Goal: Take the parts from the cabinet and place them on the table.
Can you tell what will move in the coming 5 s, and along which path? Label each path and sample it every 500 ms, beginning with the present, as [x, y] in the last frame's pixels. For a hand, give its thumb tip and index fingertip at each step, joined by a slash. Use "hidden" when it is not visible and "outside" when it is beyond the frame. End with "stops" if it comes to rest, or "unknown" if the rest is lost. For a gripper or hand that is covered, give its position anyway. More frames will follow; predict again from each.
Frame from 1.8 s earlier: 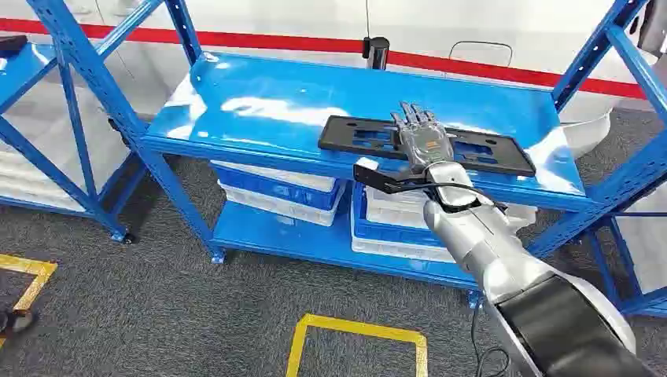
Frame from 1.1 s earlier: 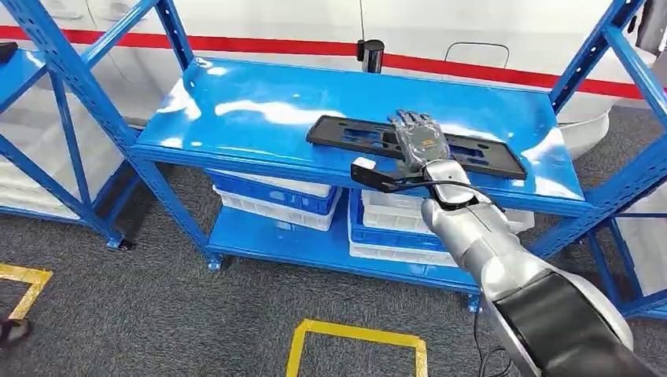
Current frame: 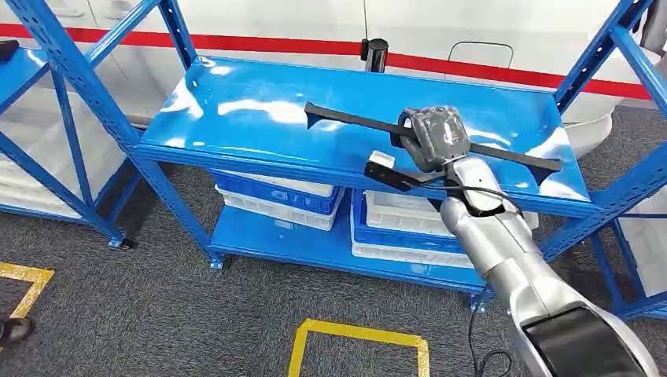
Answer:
long black plastic panel: [432, 140] [448, 78] [446, 95] [454, 101] [460, 105] [464, 106] [467, 107] [474, 112] [474, 113] [471, 111] [463, 106]
silver robot hand: [400, 139]/[410, 114] [420, 79]/[430, 49] [417, 95]/[427, 66] [424, 101]/[434, 73] [431, 105]/[440, 79] [434, 106]/[443, 80] [434, 107]/[444, 81] [440, 112]/[449, 89] [438, 113]/[448, 89] [435, 111]/[445, 87] [430, 106]/[439, 80]

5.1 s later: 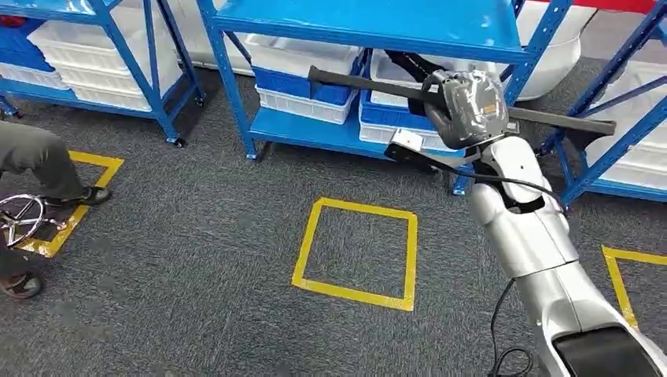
long black plastic panel: [462, 105] [474, 107] [472, 103] [482, 98] [501, 93] [513, 90] [524, 83] [538, 70] [550, 70] [578, 80] [588, 84]
silver robot hand: [428, 105]/[438, 79] [438, 107]/[447, 81] [436, 103]/[445, 76] [442, 99]/[453, 71] [464, 92]/[478, 63] [475, 89]/[489, 60] [485, 81]/[499, 52] [496, 67]/[511, 36] [504, 67]/[521, 36] [531, 76]/[548, 41] [542, 81]/[560, 47]

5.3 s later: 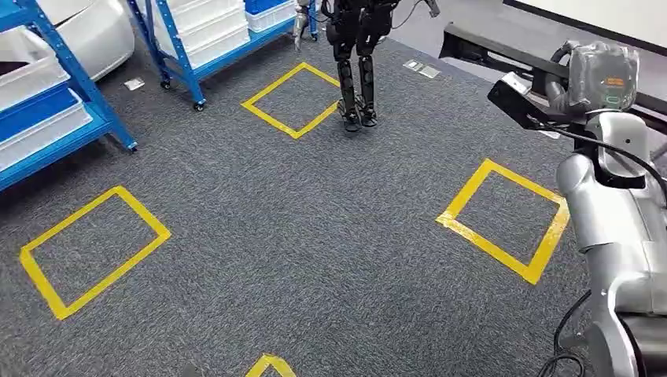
long black plastic panel: [594, 86] [607, 86] [620, 87] [629, 90] [632, 92] [644, 99] [658, 106] [663, 115] [662, 117] [664, 119] [664, 122]
silver robot hand: [549, 84]/[567, 51] [560, 83]/[579, 47] [571, 82]/[591, 45] [580, 83]/[600, 48] [583, 84]/[604, 50] [598, 91]/[622, 56] [619, 97]/[647, 62] [631, 102]/[660, 70] [627, 101]/[656, 69] [632, 104]/[662, 71] [633, 104]/[662, 72]

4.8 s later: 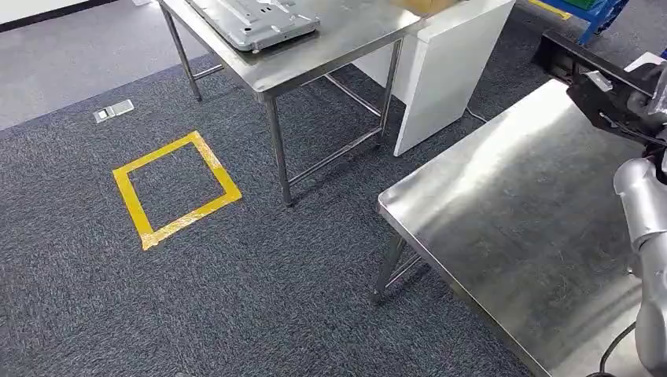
long black plastic panel: [664, 120] [665, 126] [665, 132] [665, 158] [664, 197] [660, 209] [657, 218] [657, 220] [645, 215] [645, 213] [631, 206]
silver robot hand: [633, 104]/[662, 72] outside outside outside outside outside outside outside [638, 89]/[665, 62] [562, 44]/[625, 12] [539, 35]/[609, 0]

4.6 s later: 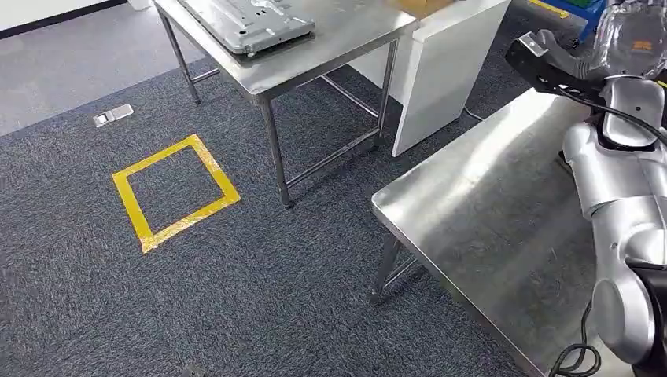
long black plastic panel: [646, 212] [627, 204] [608, 195] [597, 188] [578, 172] [572, 161] [569, 153] [559, 131] [556, 95] [578, 42] [599, 2]
silver robot hand: [543, 32]/[615, 0] [538, 36]/[607, 0] [533, 40]/[599, 0] [533, 43]/[597, 0] [531, 46]/[596, 0] [529, 48]/[594, 0] [524, 50]/[586, 0] [516, 56]/[575, 4] [511, 62]/[568, 11] [508, 66]/[564, 12] [507, 69]/[563, 12]
human hand on the left: outside outside [513, 14]/[507, 18] [508, 12]/[502, 17] [492, 8]/[485, 12] [484, 8]/[478, 12] [483, 5]/[477, 8] [481, 6]/[475, 10] [483, 11]/[478, 15] [493, 4]/[490, 8] outside
human hand on the right: outside outside [546, 53]/[551, 64] [547, 54]/[553, 64] [528, 45]/[534, 55] [527, 51]/[533, 63] [523, 59]/[529, 71] [507, 52]/[512, 61] [497, 41]/[501, 47] outside outside

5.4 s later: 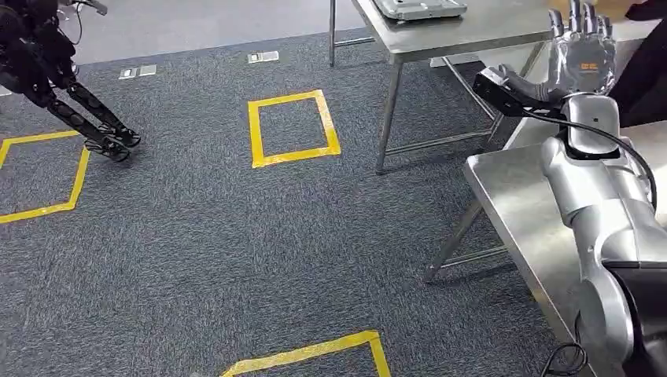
silver robot hand: [501, 67]/[554, 10] [512, 72]/[562, 15] [504, 70]/[553, 13] [496, 69]/[544, 12] [488, 68]/[536, 10] [478, 62]/[530, 7] [476, 62]/[529, 8] [490, 74]/[537, 16] [464, 124]/[502, 74] [445, 174]/[477, 133] [452, 224]/[489, 196]

